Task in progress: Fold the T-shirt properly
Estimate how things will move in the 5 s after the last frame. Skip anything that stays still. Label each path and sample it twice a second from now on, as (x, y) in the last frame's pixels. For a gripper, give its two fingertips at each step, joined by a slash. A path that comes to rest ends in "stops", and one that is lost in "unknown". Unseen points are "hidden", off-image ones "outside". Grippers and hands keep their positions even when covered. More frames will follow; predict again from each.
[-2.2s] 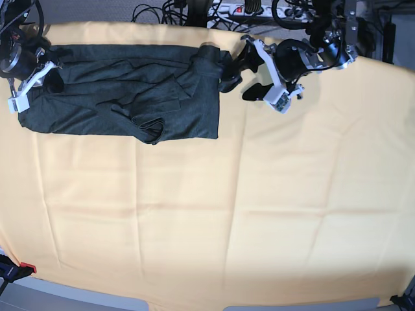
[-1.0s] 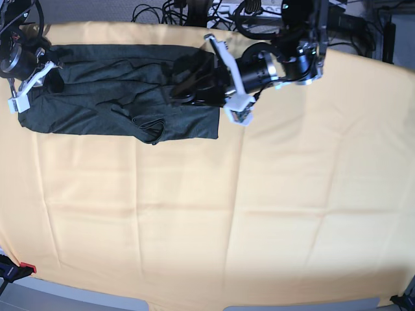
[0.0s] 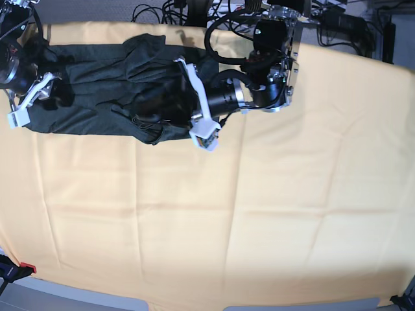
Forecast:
dark green T-shirt: (123, 90) (123, 90) (123, 90) (123, 90) (124, 90) (125, 90) (125, 89) (114, 87) (116, 87) (125, 87) (146, 87)
robot's left gripper: (144, 119)/(143, 117) (166, 90)/(166, 90) (172, 89)/(171, 88) (170, 88)/(170, 88) (167, 88)/(167, 87) (167, 88)/(167, 87) (164, 91)/(164, 91) (185, 124)/(184, 122) (206, 133)/(205, 131) (210, 132)/(209, 130) (215, 131)/(213, 129)
robot's right gripper: (67, 110)/(55, 113) (32, 123)/(18, 123) (16, 98)/(0, 91) (35, 84)/(26, 79) (55, 80)/(48, 77) (66, 81)/(63, 80) (65, 82)/(64, 82) (37, 90)/(36, 89) (30, 109)/(27, 110) (93, 109)/(90, 111) (179, 93)/(178, 96)

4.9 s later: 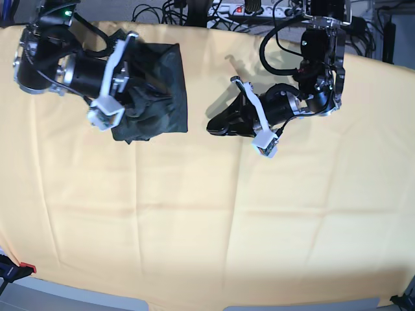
dark green T-shirt: (145, 87) (150, 87) (155, 86) (156, 86) (158, 87) (158, 87) (158, 87) (162, 84) stops
robot's left gripper: (215, 131)/(213, 129) (230, 145)/(228, 143) (236, 146)/(234, 144) (236, 146)/(234, 144) (235, 146)/(234, 144) (235, 146)/(234, 144) (235, 146)/(234, 144) (235, 146)/(233, 145) (235, 147)/(233, 145) (241, 145)/(239, 144) (241, 146)/(239, 144)
robot's right gripper: (168, 98)/(166, 101) (194, 87)/(176, 124) (216, 62)/(203, 97) (199, 65)/(183, 97) (185, 67)/(170, 99) (189, 57)/(176, 92) (160, 81)/(159, 82) (192, 60)/(191, 61) (199, 96)/(198, 97) (174, 111)/(174, 112) (205, 104)/(204, 105)

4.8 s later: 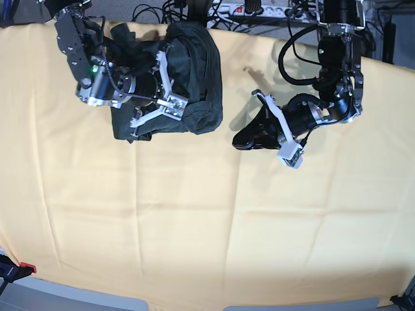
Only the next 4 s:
robot's left gripper: (241, 146)/(239, 144) (243, 145)/(241, 143) (244, 147)/(243, 145) (244, 147)/(243, 146) (226, 138)/(226, 137) (169, 89)/(169, 88) (159, 48)/(159, 48) (161, 50)/(161, 49) (166, 64)/(166, 63)
robot's right gripper: (190, 101)/(190, 102) (201, 143)/(201, 144) (179, 122)/(178, 123) (227, 126)/(226, 127) (186, 162)/(185, 163) (148, 160)/(147, 161) (134, 163)/(133, 164) (134, 142)/(133, 143) (132, 123)/(131, 124)

